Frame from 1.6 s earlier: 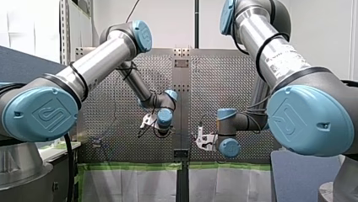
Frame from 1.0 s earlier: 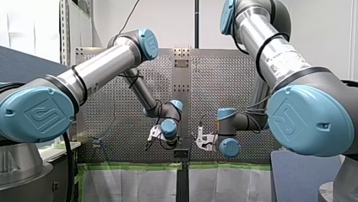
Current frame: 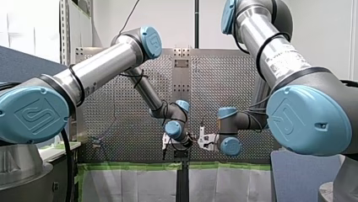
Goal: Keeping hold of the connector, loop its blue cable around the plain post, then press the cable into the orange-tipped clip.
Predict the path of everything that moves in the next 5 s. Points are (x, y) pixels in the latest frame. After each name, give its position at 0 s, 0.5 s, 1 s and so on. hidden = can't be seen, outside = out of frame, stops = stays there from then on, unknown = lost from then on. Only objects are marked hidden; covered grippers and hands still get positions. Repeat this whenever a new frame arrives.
robot's left gripper: (190, 143) (189, 143) (184, 144) (183, 141) (184, 141) (182, 137) (180, 136) (179, 136) (177, 136) (173, 139) (175, 140)
robot's right gripper: (216, 139) (218, 139) (219, 141) (219, 144) (220, 141) (219, 136) (221, 134) stops

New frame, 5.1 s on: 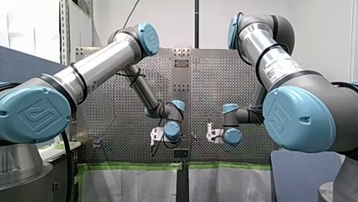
robot's left gripper: (175, 139) (178, 145) (174, 141) (170, 146) (183, 138) (185, 138) (185, 139) (185, 139) (182, 144) (180, 147) (176, 146)
robot's right gripper: (223, 135) (216, 140) (214, 146) (217, 151) (218, 150) (218, 150) (218, 150) (218, 150) (222, 151) (220, 142) (226, 140)

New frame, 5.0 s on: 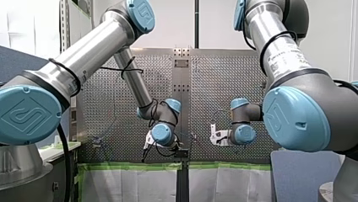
blue cable with connector: (172, 140) (172, 140) (171, 138) (170, 130) (168, 122) (167, 121) (166, 122) (165, 122) stops
robot's left gripper: (176, 146) (178, 144) (177, 144) (173, 130) (175, 106) (173, 120) (171, 125) (168, 133) (170, 137) (166, 140) (170, 137)
robot's right gripper: (226, 140) (218, 143) (214, 144) stops

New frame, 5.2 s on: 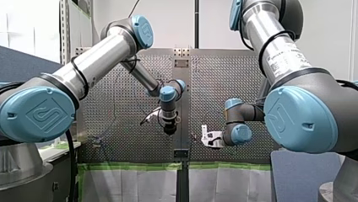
blue cable with connector: (163, 120) (162, 119) (163, 123) (164, 130) (164, 136) (164, 136) (164, 134) (165, 132) (166, 130) (168, 133) (171, 136)
robot's left gripper: (172, 135) (171, 134) (174, 141) (175, 154) (174, 165) (175, 164) (176, 161) (174, 150) (175, 140) (177, 147) (178, 155)
robot's right gripper: (213, 143) (212, 144) (212, 143) (212, 143) (212, 143) (212, 143) (213, 143) (215, 142) (217, 141) (220, 140) (223, 139)

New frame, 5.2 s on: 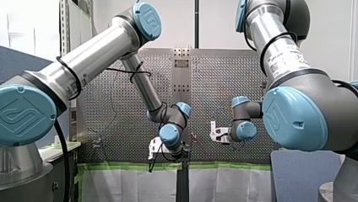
blue cable with connector: (171, 137) (172, 137) (173, 136) (175, 136) (176, 137) (176, 138) (177, 138) (177, 137) (178, 137) stops
robot's left gripper: (179, 154) (183, 146) (185, 138) (188, 136) (189, 132) (188, 140) (188, 139) (186, 141) (183, 138) (181, 138) (179, 137)
robot's right gripper: (223, 139) (224, 139) (223, 140) (226, 138) (228, 138) (228, 138) (230, 137) (232, 136) (236, 132) (237, 130) (237, 128)

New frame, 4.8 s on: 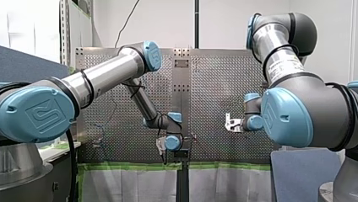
robot's left gripper: (180, 138) (179, 137) (179, 137) (184, 135) (184, 142) (190, 141) (192, 141) (192, 140) (190, 131) (181, 120) (176, 114)

